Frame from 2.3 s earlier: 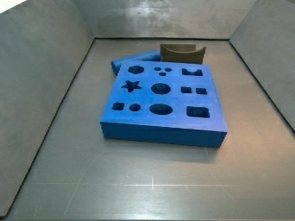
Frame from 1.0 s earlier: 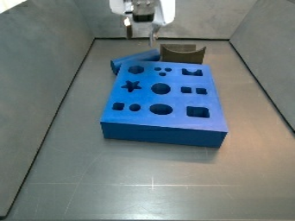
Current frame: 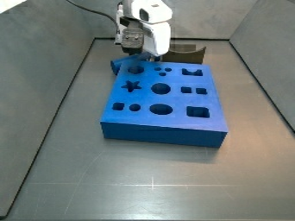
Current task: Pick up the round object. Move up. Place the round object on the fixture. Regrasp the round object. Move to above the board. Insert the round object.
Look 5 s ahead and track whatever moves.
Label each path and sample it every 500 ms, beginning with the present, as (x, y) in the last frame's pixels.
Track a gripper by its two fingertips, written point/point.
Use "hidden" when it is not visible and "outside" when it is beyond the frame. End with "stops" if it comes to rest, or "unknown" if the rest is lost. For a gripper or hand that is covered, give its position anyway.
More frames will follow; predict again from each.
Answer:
blue cylinder: (136, 61) (137, 61) (137, 61) (137, 51) (136, 36) (136, 17) (141, 8) (153, 6) (169, 5) (186, 4) (189, 6)
gripper: (149, 71)/(134, 62) (147, 67)/(139, 63) (147, 67)/(139, 62) (146, 61)/(139, 56) (147, 44)/(139, 40) (147, 24)/(139, 20) (148, 8)/(139, 5) (164, 13)/(152, 12) (178, 16)/(165, 16) (191, 14)/(177, 15) (196, 7)/(182, 8)

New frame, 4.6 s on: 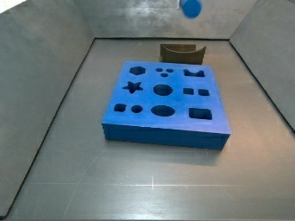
blue cylinder: (189, 4) (189, 7) (188, 10) (188, 13) (185, 32) (184, 44) stops
gripper: (195, 10)/(181, 11) (196, 6)/(181, 8) (196, 6)/(181, 7) (192, 26)/(179, 26) (190, 50)/(178, 50) (198, 51)/(171, 49) (203, 31)/(174, 29) (210, 12)/(178, 9) outside outside outside

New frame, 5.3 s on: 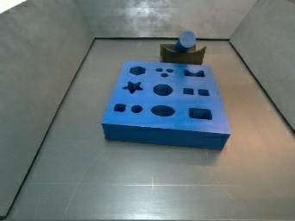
blue cylinder: (184, 44) (184, 44) (184, 44) (184, 44) (184, 44) (184, 44) (186, 38) (196, 19) (205, 0) hidden (175, 1)
gripper: outside outside outside outside (207, 14)/(175, 13) (203, 36)/(173, 36) (196, 41)/(183, 41) (215, 8)/(201, 8) outside outside outside

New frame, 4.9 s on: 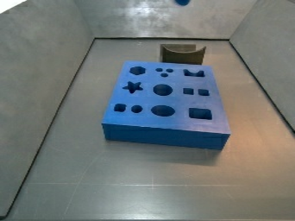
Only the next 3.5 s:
blue cylinder: (183, 1) (146, 4) (139, 6) (154, 24) (159, 42) (162, 53) (167, 56) (171, 74)
blue board with shaped holes: (166, 105) (166, 105) (166, 105) (166, 105) (166, 105) (166, 105) (166, 105) (172, 107)
gripper: outside outside outside outside (173, 33)/(152, 31) (174, 39)/(154, 36) (180, 44)/(161, 42) (182, 64)/(164, 62)

